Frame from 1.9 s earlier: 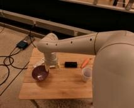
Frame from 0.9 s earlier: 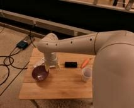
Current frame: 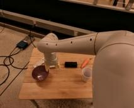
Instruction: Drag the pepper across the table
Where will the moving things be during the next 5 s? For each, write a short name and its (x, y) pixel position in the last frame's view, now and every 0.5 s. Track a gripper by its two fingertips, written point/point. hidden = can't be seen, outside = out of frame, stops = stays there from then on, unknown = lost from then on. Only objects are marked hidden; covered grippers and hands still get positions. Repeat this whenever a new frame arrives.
robot's right gripper: (48, 71)/(61, 70) (48, 71)/(61, 70) (48, 71)/(61, 70) (48, 71)/(61, 70) (48, 71)/(61, 70) (48, 71)/(61, 70) (48, 71)/(61, 70) (48, 71)/(61, 70) (48, 71)/(61, 70) (50, 70)/(62, 69) (61, 62)/(73, 63)

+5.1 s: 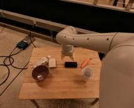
robot's right gripper: (63, 60)/(75, 61) (73, 55)/(84, 58) (81, 52)/(91, 56) (84, 54)/(93, 59) (86, 54)/(93, 61) (87, 55)/(94, 62) (87, 56)/(94, 62) (87, 56)/(94, 62) (88, 56)/(95, 62) (87, 57)/(95, 63) (88, 58)/(95, 63)

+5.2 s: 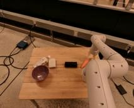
robot's right gripper: (89, 58)/(93, 62) (91, 60)/(92, 61) (95, 59)/(95, 60) (97, 58)/(98, 59) (93, 56)/(99, 62) (89, 56)/(97, 63) (87, 56)/(96, 64) (86, 57)/(95, 64) (87, 56)/(95, 64) (88, 59)/(93, 62) (91, 60)/(91, 61)

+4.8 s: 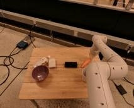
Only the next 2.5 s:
orange pepper: (86, 63) (88, 63) (90, 63) (94, 61) (99, 61) (103, 61)
robot's right gripper: (90, 60)/(91, 61) (91, 60)/(92, 60) (94, 59)/(95, 59) (99, 57)/(99, 58) (104, 57)/(104, 58) (108, 58)/(109, 59)

